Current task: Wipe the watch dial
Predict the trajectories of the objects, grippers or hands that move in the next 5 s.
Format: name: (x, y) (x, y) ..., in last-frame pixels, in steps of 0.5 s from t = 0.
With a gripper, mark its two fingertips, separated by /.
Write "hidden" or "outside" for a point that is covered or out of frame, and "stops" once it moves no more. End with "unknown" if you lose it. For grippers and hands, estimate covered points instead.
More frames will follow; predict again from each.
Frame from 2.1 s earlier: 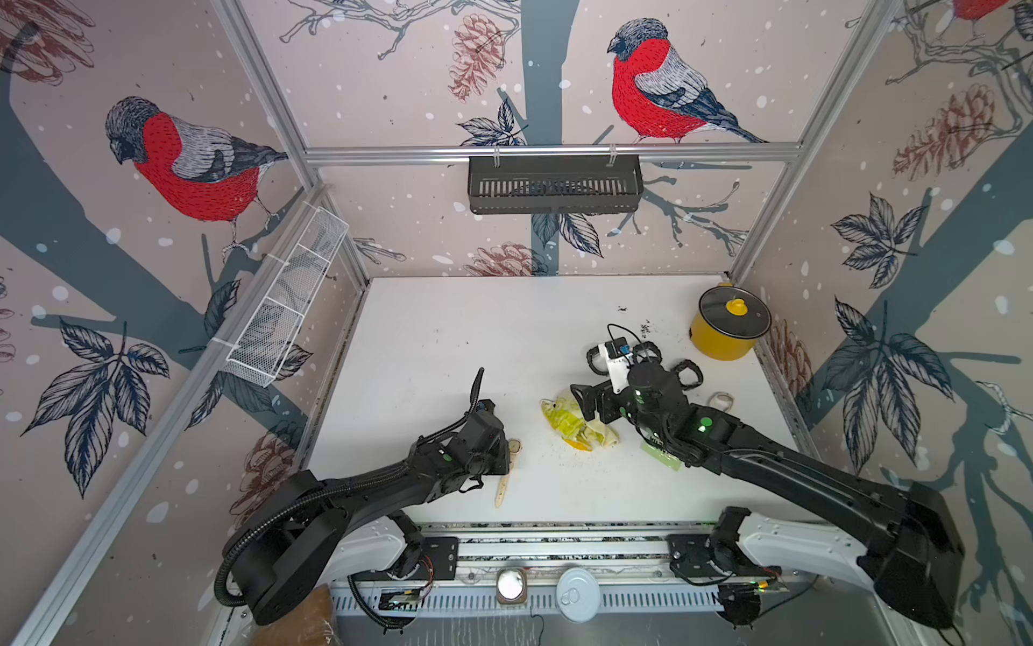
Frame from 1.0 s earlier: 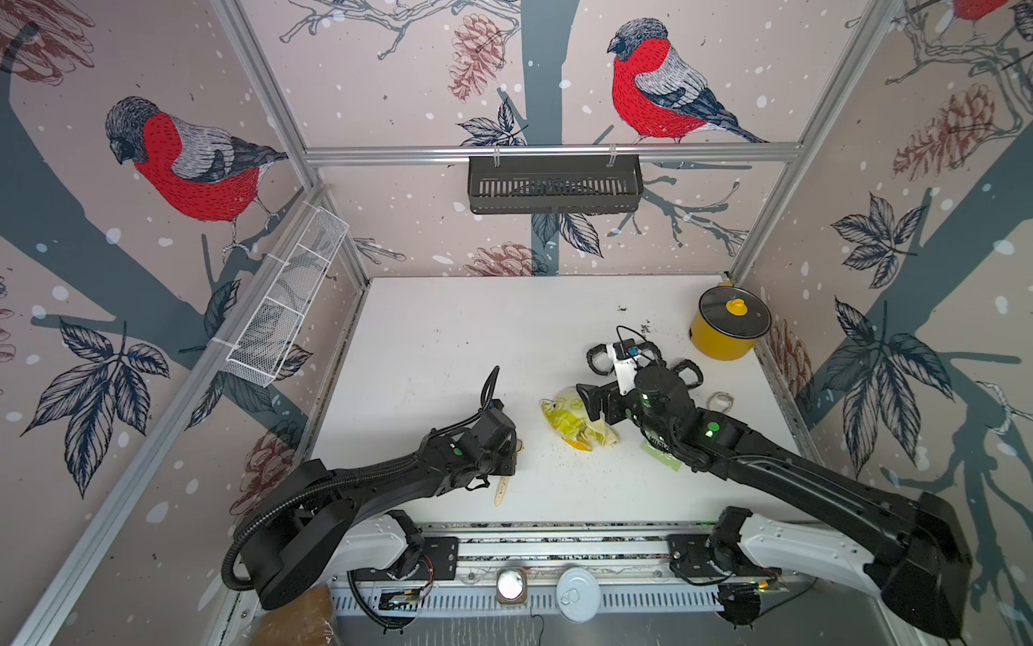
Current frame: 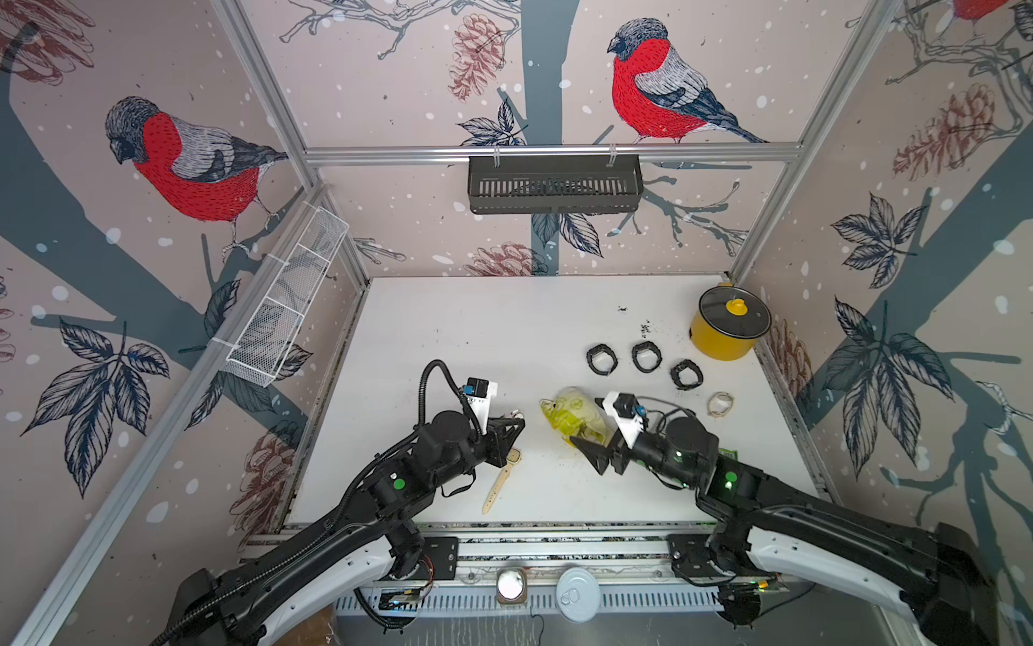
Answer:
small watch with white dial: (516, 415) (543, 415) (567, 434) (573, 445) (574, 441) (571, 437) (566, 433) (558, 433) (546, 437) (534, 441) (531, 438)
robot's left gripper: (521, 422)/(523, 423) (569, 427)/(569, 430) (579, 445)/(579, 448) (578, 448)/(576, 459) (570, 434)/(570, 464) (571, 443)/(572, 455) (568, 445)/(569, 451) (557, 448)/(557, 449) (537, 427)/(537, 428) (538, 449)/(539, 451) (538, 447)/(539, 448)
robot's right gripper: (571, 437)/(595, 402) (578, 467)/(591, 423) (569, 464)/(578, 427) (561, 451)/(561, 448) (561, 457)/(561, 455) (551, 459)/(551, 457) (552, 458)/(553, 456) (558, 462)/(561, 435) (582, 399)/(611, 388) (567, 422)/(600, 418) (572, 410)/(575, 409)

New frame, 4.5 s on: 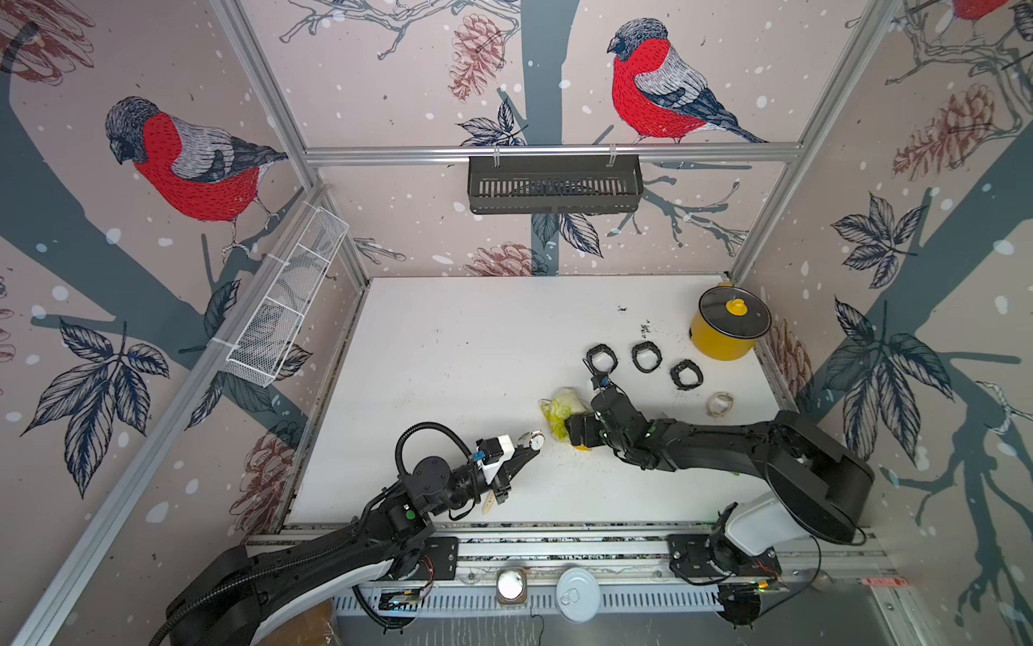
yellow cloth: (571, 418) (559, 419) (547, 420) (536, 421) (529, 424) (538, 424) (557, 411) (535, 407) (525, 416) (540, 420) (567, 423)
robot's left gripper: (538, 449)/(539, 451) (538, 447)/(539, 448) (534, 440)/(534, 441) (534, 439)/(535, 440) (534, 439)/(534, 441) (525, 434)/(526, 435) (530, 438)/(531, 439) (535, 439)/(536, 441) (535, 431)/(535, 432) (532, 432)/(533, 433) (526, 431)/(527, 432)
robot's right gripper: (567, 422)/(600, 418) (572, 409)/(575, 408) (561, 400)/(565, 397) (547, 423)/(549, 419) (523, 424)/(526, 420) (543, 434)/(546, 430) (582, 391)/(585, 388) (535, 416)/(539, 412) (530, 419)/(534, 414) (532, 429)/(536, 425) (593, 409)/(597, 406)

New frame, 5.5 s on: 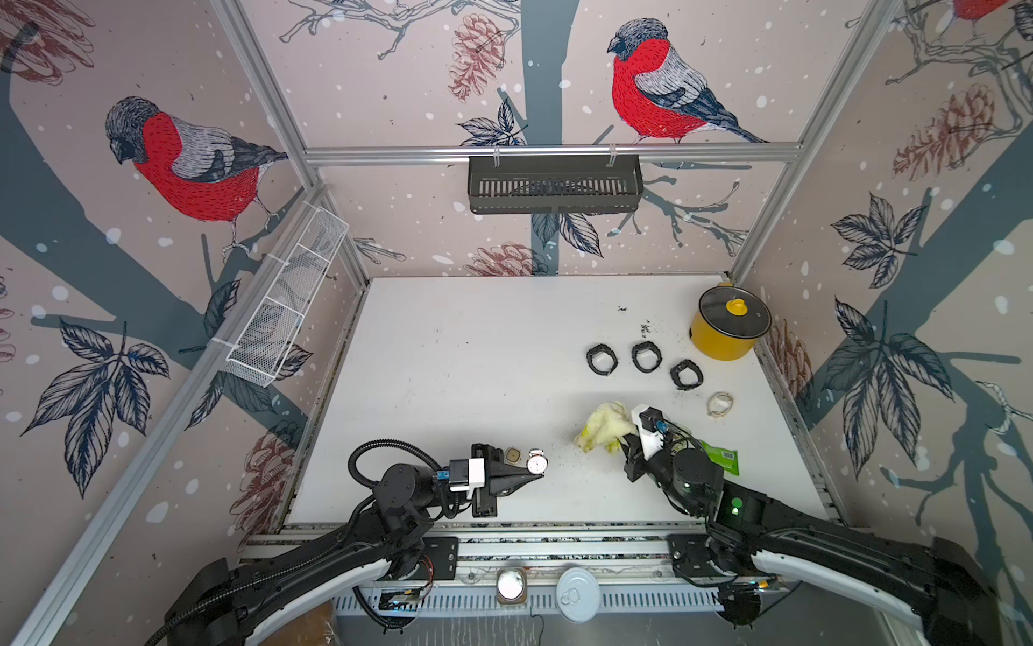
small watch with white dial: (537, 462) (541, 476) (542, 462) (542, 460) (542, 460) (541, 460) (543, 466) (546, 479) (545, 487) (542, 491) (543, 477)
yellow cloth: (607, 428) (590, 443) (577, 440) (571, 455) (580, 452) (588, 450) (592, 446) stops
robot's left gripper: (543, 472)/(543, 473) (544, 487)/(544, 489) (546, 471)/(547, 472) (546, 472)/(546, 474) (547, 469)/(547, 471) (545, 468)/(545, 470) (547, 476)/(547, 478) (550, 490)/(550, 491) (548, 496)/(547, 498) stops
robot's right gripper: (613, 425)/(616, 423) (593, 444)/(606, 436) (580, 429)/(602, 406) (577, 441)/(603, 402) (603, 424)/(630, 392) (601, 441)/(624, 407) (584, 446)/(597, 406) (558, 474)/(560, 437) (543, 481)/(542, 458) (549, 494)/(546, 461) (534, 477)/(534, 474)

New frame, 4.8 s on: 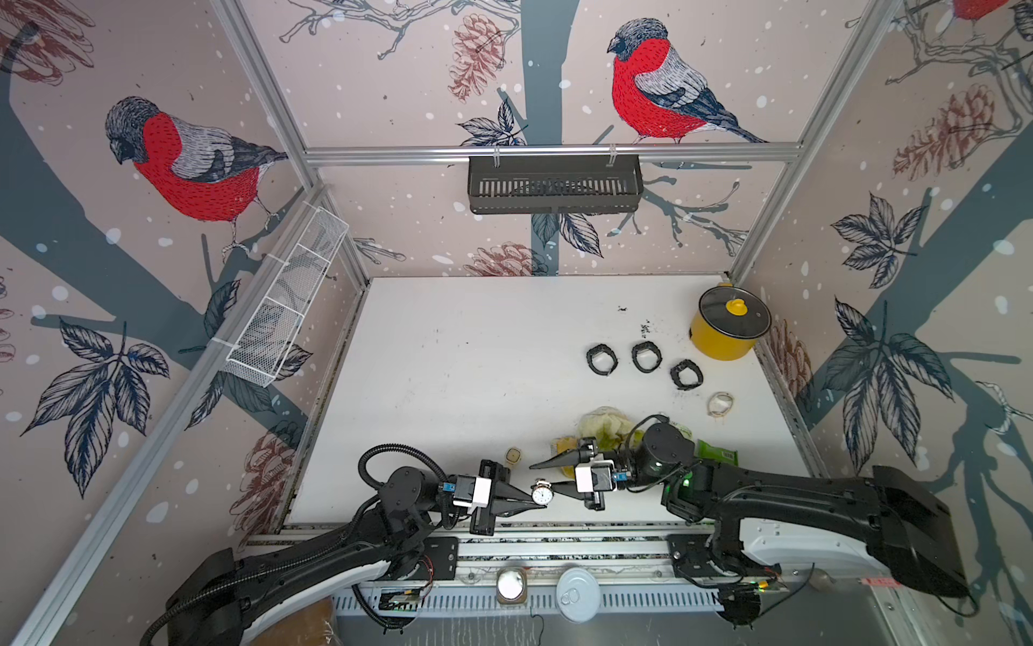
small watch with white dial: (542, 493) (544, 454) (548, 389) hidden (566, 371) stops
gold watch with long beige strap: (502, 480) (502, 480) (502, 480) (502, 480) (502, 480) (502, 480) (502, 480) (502, 480) (502, 480) (502, 480) (508, 459)
robot's left gripper: (546, 502)/(546, 504) (545, 472)/(545, 502) (513, 424)/(532, 461) (496, 414)/(521, 427) (493, 430)/(525, 429) (491, 454)/(520, 453) (501, 461)/(526, 461) (499, 459)/(530, 461) (466, 438)/(486, 433) (441, 435)/(459, 425) (451, 446)/(467, 437)
robot's right gripper: (532, 486)/(530, 469) (540, 447)/(540, 444) (558, 368)/(559, 367) (557, 367)/(559, 366) (563, 367)/(575, 361) (573, 345)/(589, 338) (592, 344)/(611, 337) (589, 350)/(619, 340) (529, 408)/(552, 392) (520, 470)/(536, 428) (516, 447)/(534, 411)

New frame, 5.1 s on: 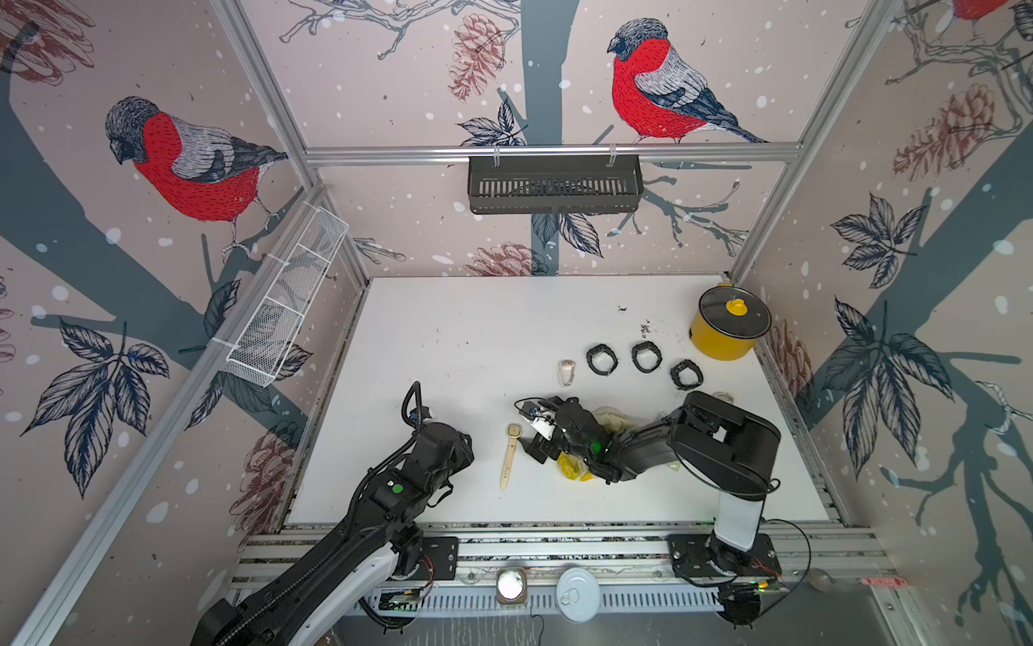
gold watch with long beige strap: (510, 454) (525, 444) (525, 444) (526, 445) (530, 446) (537, 440) (549, 422) (555, 410) (546, 417) stops
robot's left gripper: (452, 448)/(469, 438) (467, 446)/(484, 437) (455, 438)/(472, 429) (455, 439)/(472, 430) (455, 440)/(472, 430) (465, 436)/(481, 428) (489, 416)/(500, 414) (526, 412)/(534, 422) (531, 407)/(541, 419) (531, 406)/(538, 414) (530, 405)/(537, 412)
robot's right gripper: (520, 438)/(539, 404) (517, 406)/(541, 379) (511, 442)/(532, 429) (509, 438)/(524, 430) (517, 442)/(525, 437) (528, 437)/(533, 434) (543, 414)/(548, 411) (548, 408)/(553, 405) (540, 416)/(544, 411) stops

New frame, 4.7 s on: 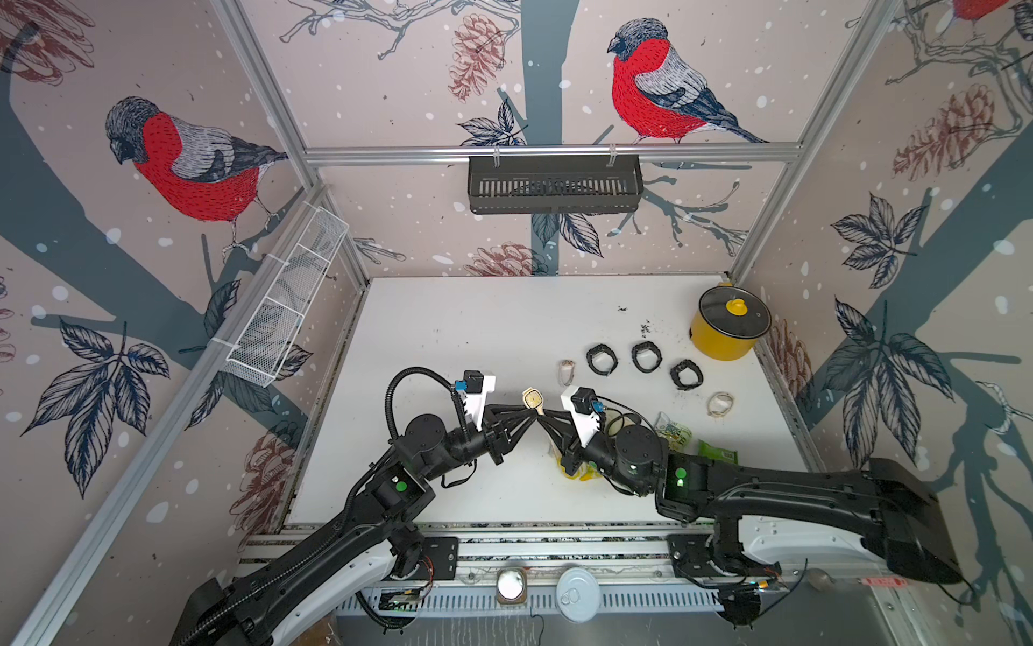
robot's left gripper: (532, 407)/(536, 412) (530, 405)/(537, 411) (531, 407)/(533, 409) (540, 415)/(541, 418) (546, 425)/(547, 429) (546, 422)/(547, 426) (543, 413)/(547, 426) (545, 403)/(550, 420) stops
robot's right gripper: (538, 418)/(542, 413) (536, 422)/(540, 418) (536, 427)/(549, 411) (549, 451)/(558, 421) (551, 451)/(553, 432) (542, 438)/(542, 437) (550, 428)/(550, 427) (547, 418)/(547, 417) (542, 418)/(542, 417) (539, 417)/(539, 416) (548, 420)/(552, 408)

